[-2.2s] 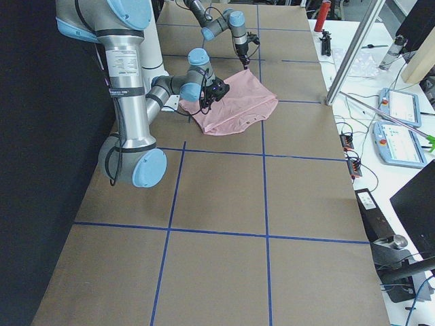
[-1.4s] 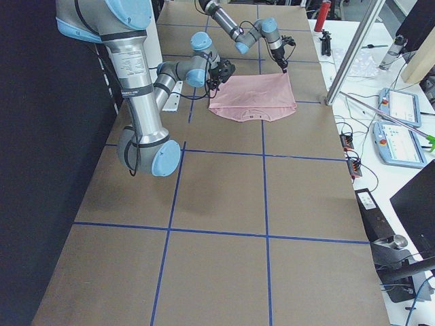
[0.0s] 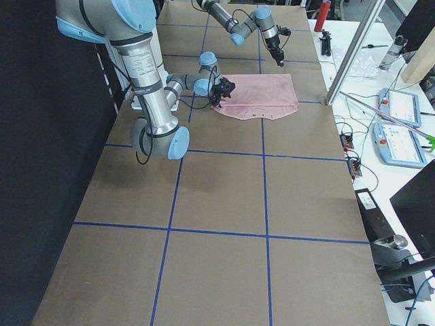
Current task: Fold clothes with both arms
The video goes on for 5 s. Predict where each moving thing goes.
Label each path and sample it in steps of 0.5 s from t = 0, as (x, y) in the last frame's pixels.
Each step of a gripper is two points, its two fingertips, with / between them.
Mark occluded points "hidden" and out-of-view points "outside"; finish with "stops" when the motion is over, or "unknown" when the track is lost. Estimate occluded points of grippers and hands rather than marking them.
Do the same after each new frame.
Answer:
robot's left gripper: (279, 67)/(282, 68) (278, 68)/(281, 69) (277, 68)/(280, 69) (274, 66)/(277, 66) (273, 64)/(276, 65) (273, 64)/(276, 65) (270, 65)/(273, 66) (240, 70)/(243, 71) (214, 74)/(217, 76) (207, 77)/(210, 79) (206, 76)/(209, 79)
robot's right gripper: (229, 98)/(221, 107) (227, 99)/(218, 108) (223, 100)/(214, 108) (221, 102)/(213, 109) (220, 104)/(214, 109) (218, 105)/(217, 106) (217, 103)/(217, 103) (213, 101)/(213, 101) stops

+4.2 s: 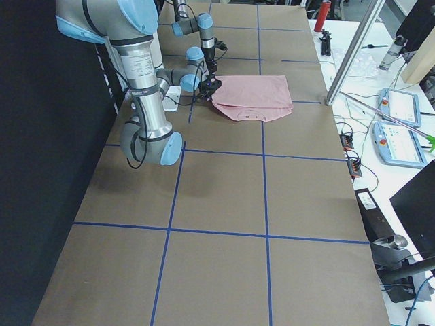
robot's left gripper: (210, 76)/(213, 78) (206, 76)/(210, 79) (206, 76)/(209, 79) (205, 77)/(208, 79) (206, 78)/(206, 78) (205, 71)/(205, 71) (212, 59)/(212, 59) (245, 62)/(245, 62) (256, 67)/(256, 67) (269, 71)/(269, 72) (272, 62)/(278, 65)
robot's right gripper: (211, 101)/(211, 101) (211, 101)/(211, 101) (211, 101)/(211, 101) (211, 102)/(211, 102) (211, 102)/(211, 102) (205, 99)/(205, 99) (212, 90)/(212, 90) (248, 94)/(247, 94) (264, 99)/(264, 99) (275, 103)/(274, 104) (294, 101)/(286, 111)

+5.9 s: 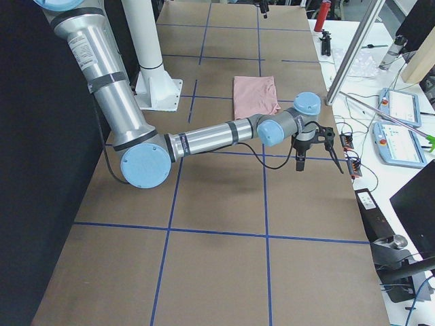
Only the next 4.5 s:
robot's left gripper: (267, 13)/(265, 19) outside outside outside outside/(240, 0) outside outside outside outside outside
robot's right gripper: (300, 152)/(299, 171) (284, 163)/(289, 184) (270, 159)/(276, 179) (259, 170)/(263, 191) (238, 190)/(241, 212) (236, 191)/(240, 212) (235, 190)/(239, 212) (235, 189)/(239, 211) (235, 191)/(238, 213) (234, 194)/(237, 216)

